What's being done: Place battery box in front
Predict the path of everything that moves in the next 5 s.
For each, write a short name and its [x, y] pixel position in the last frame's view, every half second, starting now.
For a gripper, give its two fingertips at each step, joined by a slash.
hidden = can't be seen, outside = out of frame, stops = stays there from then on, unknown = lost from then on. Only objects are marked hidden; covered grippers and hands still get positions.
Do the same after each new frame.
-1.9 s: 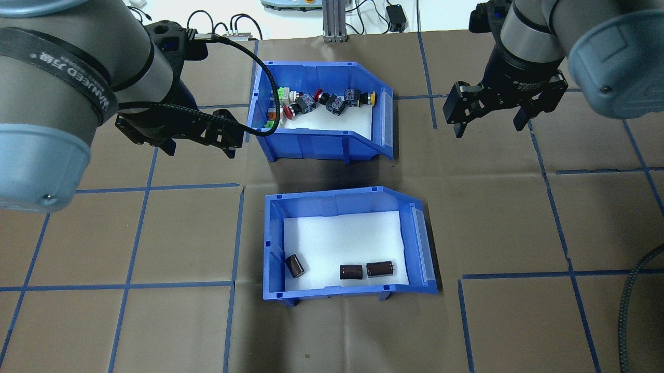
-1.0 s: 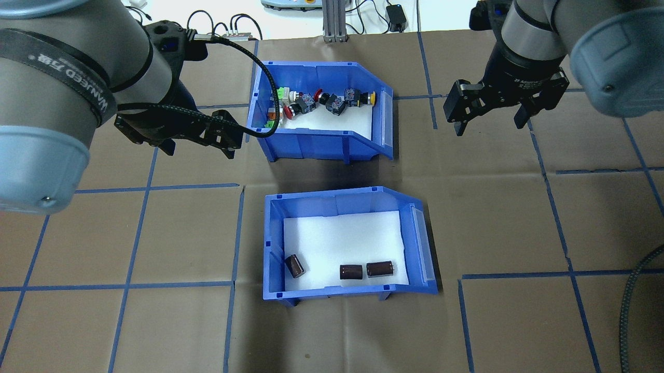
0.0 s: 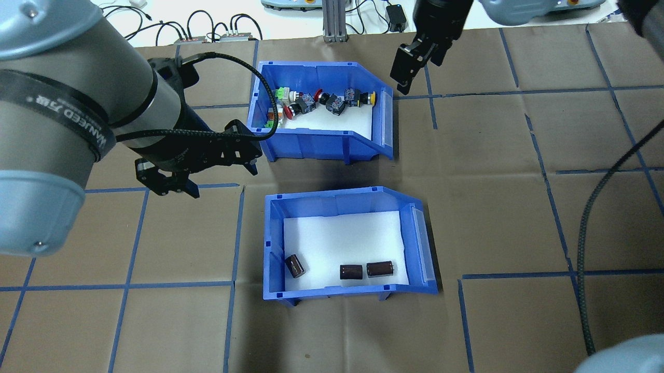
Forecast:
blue bin with black batteries: [349, 245] [349, 245] [349, 245] [349, 245] [349, 245] [349, 245] [349, 245] [353, 244] [314, 197] [315, 131] [336, 100]
blue bin with colorful push buttons: [322, 112] [322, 112] [322, 112] [322, 112] [322, 112] [322, 112] [325, 94] [368, 49] [454, 23] [529, 64] [566, 113]
robot's left gripper: [200, 194]/[252, 173] [232, 266]/[261, 219] [286, 314]/[297, 263] [305, 329]/[310, 278] [316, 331]/[319, 281] [324, 322]/[327, 282] [333, 297]/[333, 297] [330, 288]/[330, 288] [295, 239]/[295, 239] [300, 168]/[300, 168] [327, 132]/[327, 132]
robot's right gripper: [401, 89]/[431, 62] [346, 87]/[360, 52] [306, 119]/[312, 85] [296, 145]/[299, 113] [299, 152]/[303, 126] [303, 144]/[303, 142] [307, 126]/[307, 126] [358, 71]/[358, 71] [456, 39]/[456, 39] [538, 81]/[538, 81] [580, 139]/[579, 139]

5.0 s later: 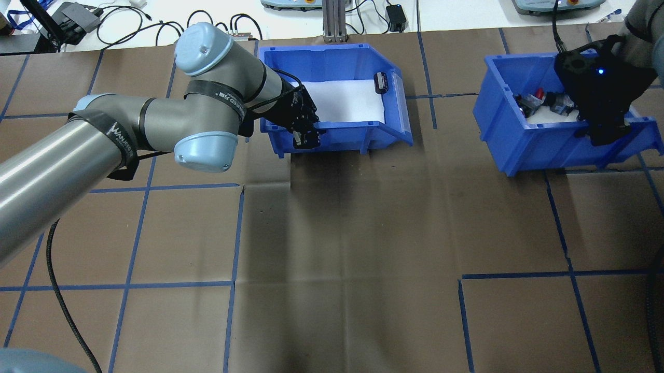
blue bin with black batteries: [335, 99] [356, 106] [351, 111] stops
blue bin with colorful push buttons: [565, 112] [568, 131] [567, 149] [558, 187] [524, 213] [460, 224] [406, 226] [384, 231] [383, 238] stops
robot's left gripper: [326, 133]/[326, 133] [346, 142]/[344, 121] [317, 148]/[321, 112] [284, 144]/[293, 105] [201, 142]/[240, 109] [153, 130]/[210, 125] [150, 128]/[207, 131] stops
robot's right gripper: [579, 137]/[579, 137] [584, 158]/[584, 158] [582, 167]/[582, 166] [568, 221]/[568, 220] [527, 251]/[527, 250] [458, 268]/[458, 267] [386, 278]/[386, 276] [370, 297]/[369, 261] [368, 301]/[368, 252] [375, 274]/[377, 222] [420, 187]/[441, 142]

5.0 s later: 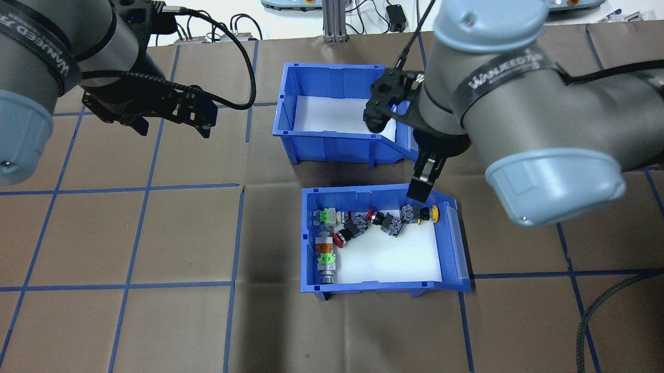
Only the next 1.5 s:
robot's right gripper: [417, 190]/[438, 144] [449, 129]/[501, 108] [450, 108]/[505, 101] [453, 121]/[507, 118]

